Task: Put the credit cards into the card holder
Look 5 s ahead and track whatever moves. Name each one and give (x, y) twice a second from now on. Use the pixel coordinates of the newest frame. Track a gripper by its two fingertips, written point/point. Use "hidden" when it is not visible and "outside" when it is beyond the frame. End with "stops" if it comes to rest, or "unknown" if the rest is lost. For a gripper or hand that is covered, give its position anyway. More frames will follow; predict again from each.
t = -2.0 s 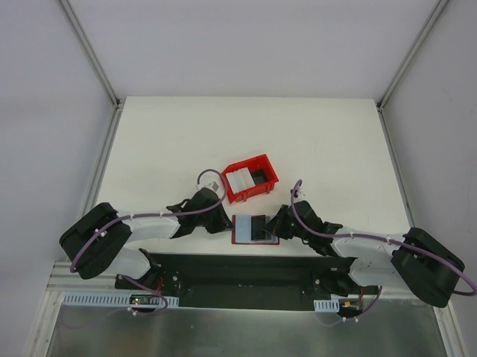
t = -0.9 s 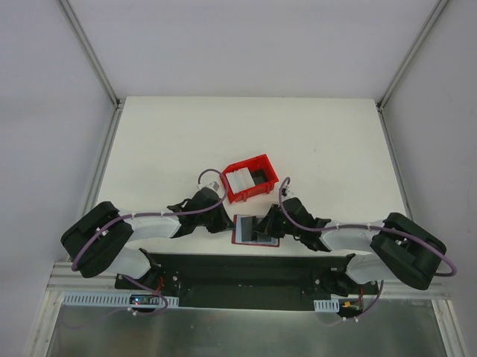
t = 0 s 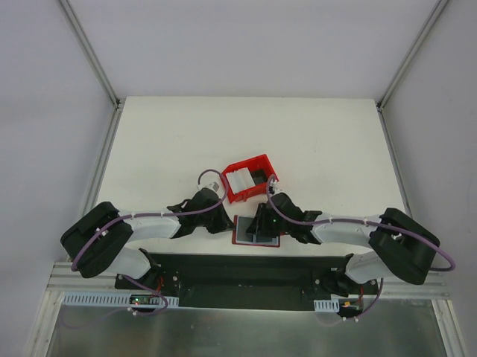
red card holder: (256, 231) (255, 231) (252, 231) (250, 231) (247, 230) (246, 230) (247, 230) (251, 229) stops
black credit card: (246, 230) (244, 229) (241, 230) (239, 230) (235, 229) (235, 228) (235, 228) hidden hidden hidden hidden
robot's left gripper: (234, 227)/(234, 227) (233, 227)/(233, 227) (230, 228)/(230, 228) (227, 228)/(227, 228) (225, 226)/(225, 226) (225, 226)/(225, 226) (225, 226)/(225, 226) (237, 217)/(237, 217) (256, 220)/(256, 220) (263, 228)/(266, 228) (258, 225)/(267, 226)
robot's right gripper: (247, 231)/(253, 232) (245, 231)/(251, 231) (262, 219)/(274, 219) (275, 216)/(298, 219) (278, 218)/(294, 221) (273, 224)/(282, 225) (275, 226)/(275, 226) stops

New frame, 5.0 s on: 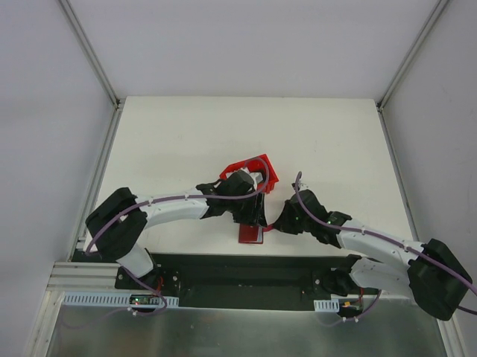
red card holder: (251, 228) (256, 226) (256, 226) (256, 226) (256, 226) (257, 226) (258, 226) stops
robot's left gripper: (258, 224)/(267, 226) (242, 221)/(254, 223) (229, 218)/(245, 220) (209, 216)/(233, 214) (213, 223)/(234, 224) (223, 227)/(229, 228) (232, 227)/(235, 228) (240, 226)/(240, 226) (252, 222)/(254, 223) (255, 217)/(259, 218) (262, 218)/(266, 220)

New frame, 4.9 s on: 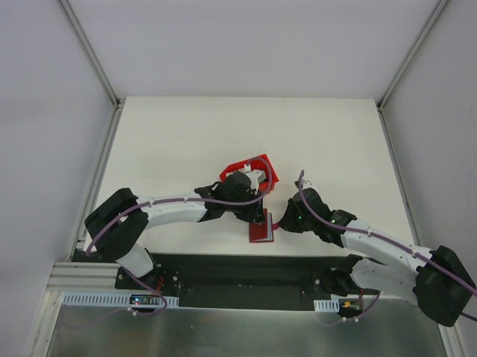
robot's left gripper: (262, 218)/(266, 219) (260, 220)/(264, 221) (259, 221)/(263, 222) (259, 221)/(263, 222) (258, 220)/(262, 221) (252, 223)/(257, 225) stops
robot's right gripper: (280, 224)/(280, 224) (279, 224)/(279, 224) (271, 224)/(271, 224) (262, 224)/(267, 225) (273, 212)/(276, 212) (278, 222)/(280, 222) (275, 224)/(276, 224) (270, 223)/(271, 223) (268, 222)/(269, 223) stops

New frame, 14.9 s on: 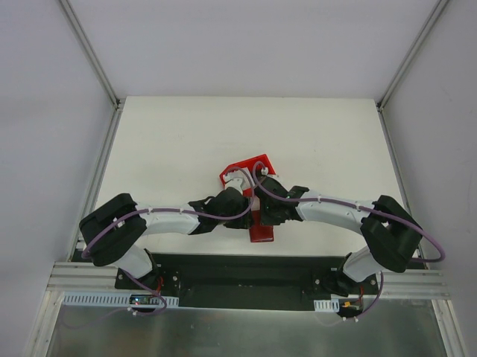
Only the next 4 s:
robot's left gripper: (245, 221)/(254, 222) (244, 221)/(253, 222) (244, 222)/(253, 223) (244, 221)/(253, 223) (244, 221)/(253, 222) (237, 220)/(247, 221) (211, 216)/(234, 217) (178, 205)/(199, 196) (177, 205)/(199, 196)
robot's right gripper: (263, 223)/(265, 223) (263, 223)/(265, 223) (263, 221)/(266, 221) (265, 220)/(267, 220) (257, 219)/(259, 219) (253, 215)/(261, 216) (280, 209)/(299, 213) (308, 203)/(330, 213) (330, 194)/(356, 202)

